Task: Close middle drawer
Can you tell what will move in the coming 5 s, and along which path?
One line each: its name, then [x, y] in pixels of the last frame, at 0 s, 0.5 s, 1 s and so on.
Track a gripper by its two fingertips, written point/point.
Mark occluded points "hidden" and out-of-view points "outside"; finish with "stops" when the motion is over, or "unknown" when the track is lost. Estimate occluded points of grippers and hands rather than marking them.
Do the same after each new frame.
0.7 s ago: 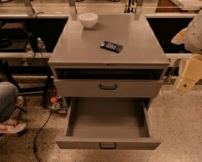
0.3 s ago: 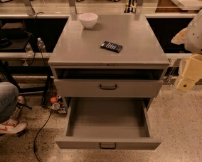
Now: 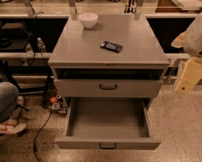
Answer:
robot gripper: [176, 97]/[172, 45] [169, 123]/[167, 106] [161, 147]/[160, 141] [156, 161]/[154, 156] [152, 161]/[151, 157] outside outside outside outside [142, 160]/[140, 156] [139, 156]/[137, 151]

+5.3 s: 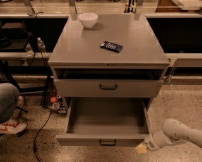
gray drawer with black handle: [108, 121] [108, 120] [108, 119] [107, 116] [107, 113] [107, 112] [107, 111] [107, 110] [107, 108] [107, 106] [107, 105]
robot gripper: [138, 153]/[136, 148] [134, 149]/[133, 144] [131, 145]/[129, 140] [130, 141]/[128, 137] [129, 138]/[128, 134] [129, 135]/[127, 132] [128, 133]/[126, 130] [127, 131]/[126, 127] [128, 127]/[126, 124] [126, 121]/[125, 118] [126, 120]/[125, 117]

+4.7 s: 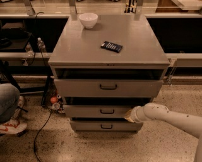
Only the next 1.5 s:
robot gripper: [126, 119]/[125, 116] [126, 121]/[125, 118] [126, 122]/[125, 119] [126, 123]/[125, 120]

